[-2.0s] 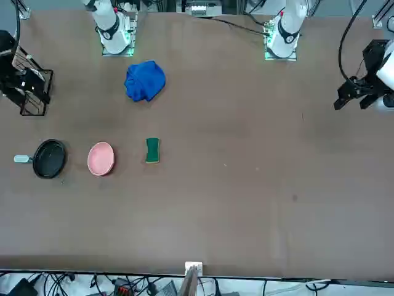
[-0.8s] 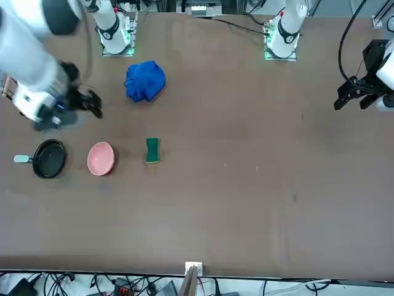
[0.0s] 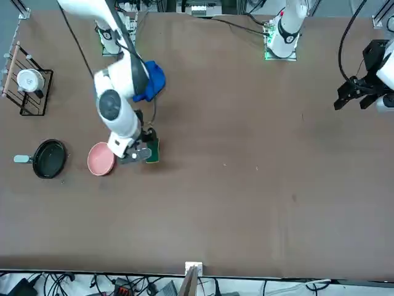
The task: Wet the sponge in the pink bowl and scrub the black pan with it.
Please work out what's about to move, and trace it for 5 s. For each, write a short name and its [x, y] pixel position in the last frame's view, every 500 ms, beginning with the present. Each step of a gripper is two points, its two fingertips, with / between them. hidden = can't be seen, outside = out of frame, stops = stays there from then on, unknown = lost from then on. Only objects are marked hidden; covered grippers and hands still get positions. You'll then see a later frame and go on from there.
green and yellow sponge: [153, 150] [153, 150] [153, 150] [153, 150] [141, 152] [111, 154] [100, 155] [103, 155] [103, 158] [94, 157] [78, 151]
left gripper: [156, 142]/[142, 144] [162, 147]/[147, 149] [162, 149]/[147, 151] [158, 150]/[149, 151] [146, 151]/[138, 153] [115, 152]/[107, 154] [104, 154]/[96, 155] [106, 154]/[98, 155] [107, 156]/[99, 158] [97, 155]/[89, 157] [81, 150]/[73, 151]

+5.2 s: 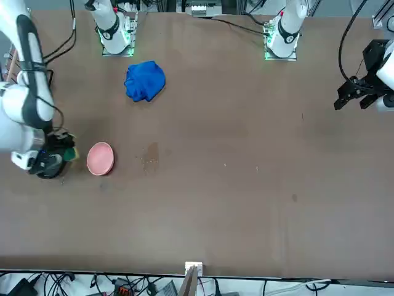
green and yellow sponge: [70, 149] [55, 153] [52, 157] [50, 164] [48, 171] [53, 168] [55, 160] [47, 153] [41, 160] [47, 168] [55, 167]
left gripper: [73, 147]/[65, 149] [58, 150]/[50, 153] [55, 155]/[47, 157] [53, 161]/[45, 164] [51, 167]/[43, 170] [56, 165]/[48, 168] [58, 156]/[50, 160] [50, 150]/[43, 153] [44, 157]/[36, 160] [50, 165]/[42, 168] [59, 165]/[51, 167]

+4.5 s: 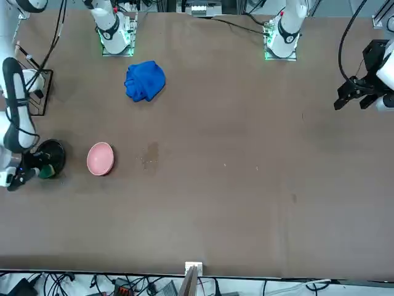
green and yellow sponge: [47, 168] [55, 167] [57, 155] [52, 149] [45, 153] [43, 159] [49, 164] [53, 157] [52, 150] [59, 150] [95, 150]
left gripper: [50, 165]/[42, 168] [59, 165]/[51, 167] [60, 153]/[53, 155] [55, 146]/[47, 149] [48, 150]/[41, 153] [46, 157]/[38, 159] [52, 162]/[45, 164] [56, 155]/[49, 157] [55, 148]/[47, 150] [62, 147]/[54, 150] [100, 147]/[90, 150]

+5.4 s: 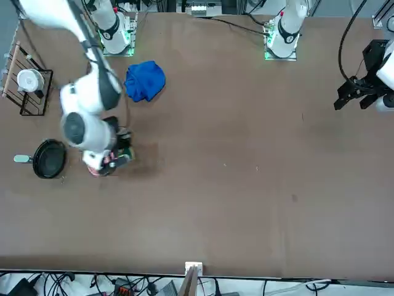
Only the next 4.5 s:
green and yellow sponge: [126, 148] [143, 148] [152, 151] [151, 156] [151, 152] stops
left gripper: [130, 147]/[122, 149] [148, 148]/[140, 149] [156, 150]/[148, 151] [155, 154]/[147, 155] [156, 150]/[148, 152] [157, 150]/[146, 152] [139, 150]/[123, 152] [98, 147]/[77, 149] [63, 135]/[38, 137] [51, 110]/[25, 114]

